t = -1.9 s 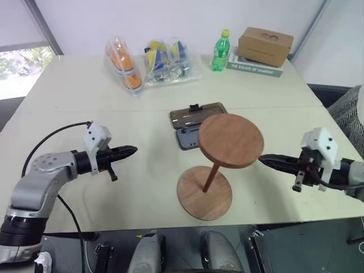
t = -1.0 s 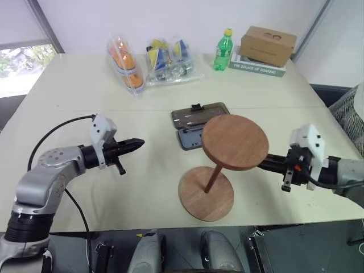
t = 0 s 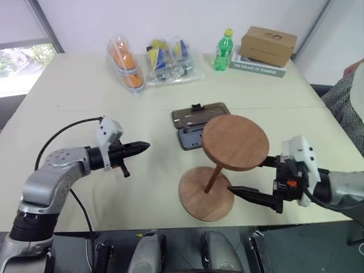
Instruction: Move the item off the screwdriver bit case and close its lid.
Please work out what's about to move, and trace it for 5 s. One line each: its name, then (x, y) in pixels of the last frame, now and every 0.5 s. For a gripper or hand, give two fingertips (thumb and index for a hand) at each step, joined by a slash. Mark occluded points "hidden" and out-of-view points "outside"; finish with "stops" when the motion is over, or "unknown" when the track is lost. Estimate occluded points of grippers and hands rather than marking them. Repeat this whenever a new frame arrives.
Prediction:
wooden stand with two round discs: (223, 164) (223, 164) (224, 162) (267, 116) (317, 90) (335, 96) (343, 103) (333, 106) stops
left gripper: (150, 144)/(150, 146) (149, 144)/(149, 146) (150, 144)/(150, 146) (153, 143)/(153, 145) (155, 144)/(155, 146) (155, 146)/(155, 148) (158, 148)/(158, 150) (158, 148)/(158, 150) (152, 143)/(152, 145) (146, 115)/(146, 117) (156, 117)/(156, 119)
right gripper: (227, 188)/(239, 158) (209, 181)/(219, 161) (204, 170)/(209, 160) (249, 120)/(253, 116) (300, 88)/(306, 85) (319, 91)/(326, 87) (322, 101)/(339, 93) (308, 117)/(334, 105) (237, 113)/(266, 107) (217, 118)/(241, 109) (213, 128)/(234, 111)
human hand: (346, 74)/(343, 78) (327, 77)/(323, 82) (317, 78)/(314, 84) (316, 77)/(312, 83) (321, 74)/(317, 79) (322, 73)/(319, 78) (321, 73)/(318, 79) stops

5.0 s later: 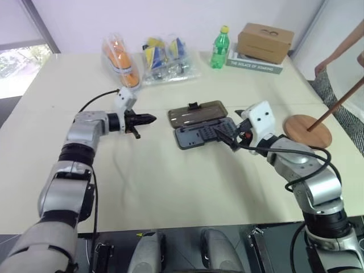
left gripper: (156, 117)/(156, 119) (152, 108)/(163, 123) (161, 101)/(174, 115) (167, 100)/(181, 111) (171, 110)/(180, 114) (172, 113)/(176, 116) (168, 111)/(171, 113) (164, 114)/(166, 116) (161, 118)/(163, 119) (158, 133)/(159, 134) (153, 115)/(154, 116)
right gripper: (213, 128)/(234, 111) (208, 130)/(229, 111) (206, 128)/(228, 109) (206, 127)/(229, 110) (210, 129)/(233, 111) (212, 130)/(235, 112) (212, 130)/(234, 112) (212, 130)/(234, 112) (208, 131)/(230, 112) (208, 132)/(229, 113) (204, 130)/(227, 111)

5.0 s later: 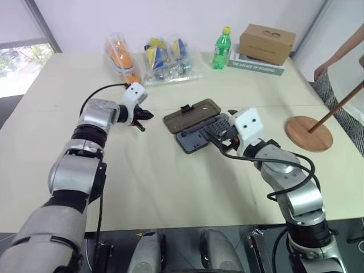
left gripper: (153, 115)/(154, 116) (158, 107)/(168, 122) (162, 104)/(176, 115) (166, 114)/(173, 118) (166, 118)/(169, 120) (164, 126)/(165, 128) (157, 135)/(159, 139) (158, 118)/(165, 131) (164, 110)/(174, 121) (165, 117)/(168, 120) (161, 115)/(171, 122)

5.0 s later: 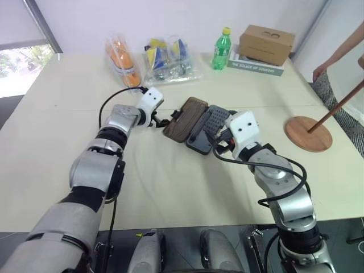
screwdriver bit case with tinted lid: (196, 125) (196, 125) (196, 125) (194, 126) (187, 137) (180, 151) (172, 161) (172, 160) stops
left gripper: (161, 115)/(171, 122) (161, 113)/(170, 118) (171, 110)/(179, 115) (170, 118)/(173, 121) (166, 125)/(168, 127) (161, 132)/(163, 134) (159, 136)/(159, 138) (160, 123)/(163, 132) (161, 111)/(166, 126) (156, 90)/(166, 111) (155, 137)/(158, 144)
right gripper: (203, 129)/(228, 111) (203, 129)/(228, 111) (203, 129)/(228, 110) (202, 129)/(227, 111) (202, 128)/(226, 112) (202, 128)/(226, 112) (202, 128)/(226, 112) (201, 128)/(225, 112) (200, 129)/(224, 112) (198, 130)/(221, 113) (191, 131)/(211, 113)

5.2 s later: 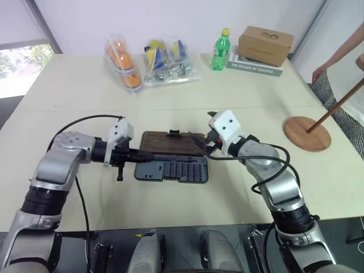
screwdriver bit case with tinted lid: (171, 158) (171, 158) (171, 158) (171, 158) (171, 158) (169, 156) (166, 152) (163, 149) (165, 147) stops
left gripper: (155, 155)/(155, 158) (155, 162)/(155, 164) (155, 165)/(155, 166) (157, 163)/(157, 165) (157, 165)/(157, 166) (156, 165)/(156, 167) (155, 164)/(155, 165) (154, 163)/(154, 164) (155, 160)/(155, 162) (160, 154)/(160, 156) (154, 140)/(154, 141)
right gripper: (188, 132)/(207, 113) (194, 128)/(213, 111) (198, 125)/(216, 111) (195, 136)/(207, 118) (192, 139)/(202, 122) (189, 136)/(197, 123) (187, 128)/(190, 121) (184, 121)/(184, 118) (189, 123)/(189, 120) stops

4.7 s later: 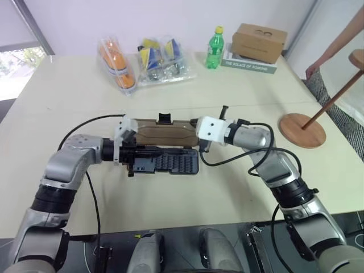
screwdriver bit case with tinted lid: (164, 146) (163, 146) (163, 146) (164, 148) (165, 150) (165, 154) (165, 158) stops
left gripper: (163, 151)/(163, 152) (148, 132)/(148, 134) (138, 120)/(140, 123) (142, 126)/(144, 128) (140, 128)/(141, 130) (149, 125)/(149, 127) (160, 121)/(160, 123) (165, 129)/(165, 131) (168, 137)/(168, 139) (172, 141)/(172, 143) (173, 143)/(173, 145)
right gripper: (189, 122)/(190, 120) (189, 122)/(190, 120) (189, 122)/(189, 120) (187, 129)/(191, 115) (204, 129)/(213, 105) (199, 136)/(206, 116) (187, 144)/(192, 133) (173, 160)/(175, 156) (165, 168)/(166, 165) (159, 173)/(160, 169) (158, 172)/(159, 169)

